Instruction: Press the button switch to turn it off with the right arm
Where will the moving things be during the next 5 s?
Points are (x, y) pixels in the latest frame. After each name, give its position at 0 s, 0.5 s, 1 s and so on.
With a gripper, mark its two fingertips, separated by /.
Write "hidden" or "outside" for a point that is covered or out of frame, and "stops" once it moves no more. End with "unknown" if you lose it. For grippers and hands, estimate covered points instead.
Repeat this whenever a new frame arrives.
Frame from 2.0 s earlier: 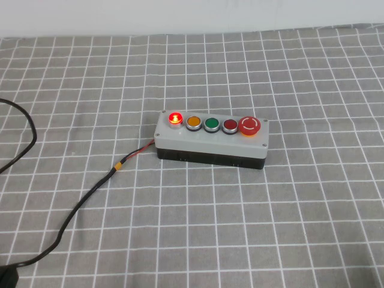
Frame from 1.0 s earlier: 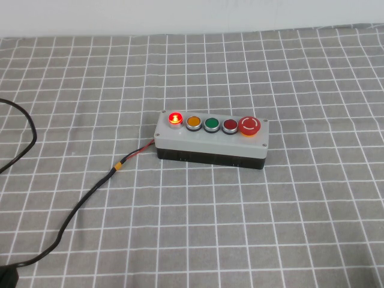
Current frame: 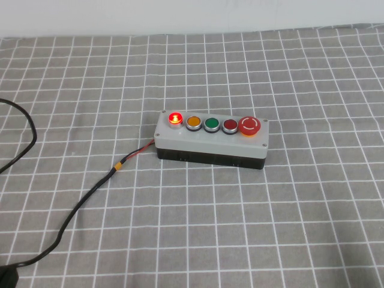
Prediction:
robot's right gripper: outside outside outside outside outside (376, 88)/(376, 88) (220, 97)/(220, 97) (177, 96)/(177, 96) (176, 107)/(176, 107) (176, 110)/(176, 110) (180, 116)/(180, 116)

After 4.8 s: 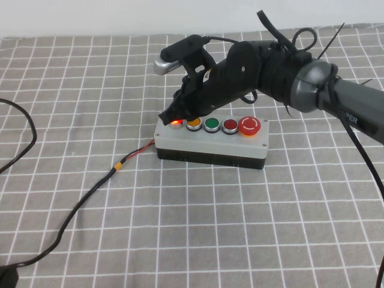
robot's right gripper: (178, 115)/(178, 115) (185, 103)/(185, 103) outside outside outside outside outside outside outside stops

